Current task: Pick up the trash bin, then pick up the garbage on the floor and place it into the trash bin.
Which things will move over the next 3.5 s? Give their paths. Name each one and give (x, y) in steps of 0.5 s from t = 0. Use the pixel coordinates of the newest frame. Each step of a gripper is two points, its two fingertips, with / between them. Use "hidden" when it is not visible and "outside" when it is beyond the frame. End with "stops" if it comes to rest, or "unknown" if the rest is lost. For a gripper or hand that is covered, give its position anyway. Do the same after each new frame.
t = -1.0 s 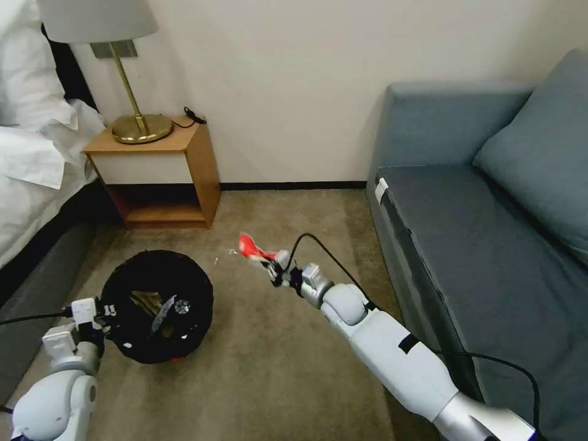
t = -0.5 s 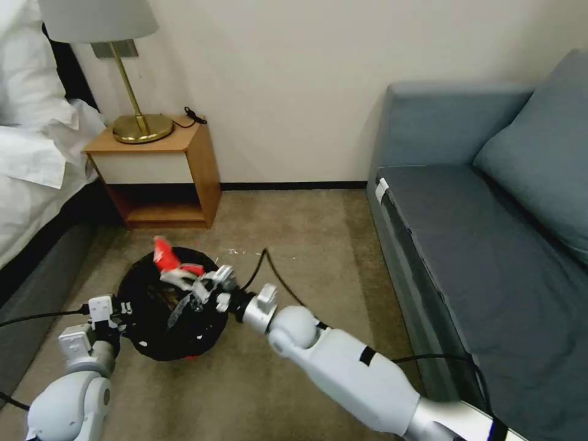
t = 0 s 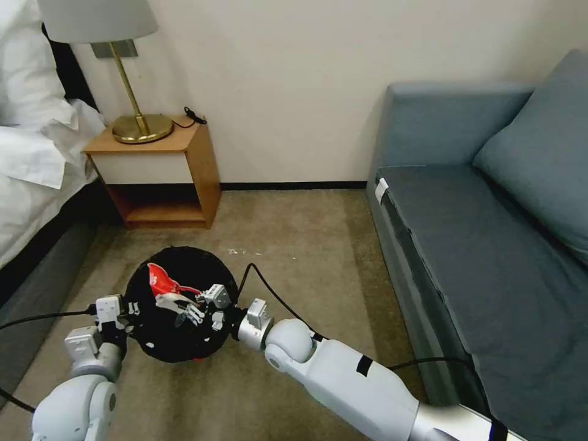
trash bin with black liner: (181, 304) (180, 304) (166, 296) (159, 309) (156, 320) stops
red and white wrapper: (168, 286) (166, 318) (162, 313) (156, 329) (152, 342) stops
robot's left gripper: (135, 291)/(136, 291) (133, 290)/(135, 290) (121, 290)/(123, 289) (104, 321)/(106, 320) (106, 334)/(118, 322) (120, 247)/(161, 247) (109, 263)/(159, 255) (118, 265)/(167, 257)
robot's right gripper: (178, 293)/(172, 299) (184, 281)/(162, 304) (259, 205)/(223, 224) (336, 204)/(294, 214) (357, 224)/(314, 229) (373, 243)/(328, 247) (420, 269)/(368, 270) (431, 271)/(379, 269)

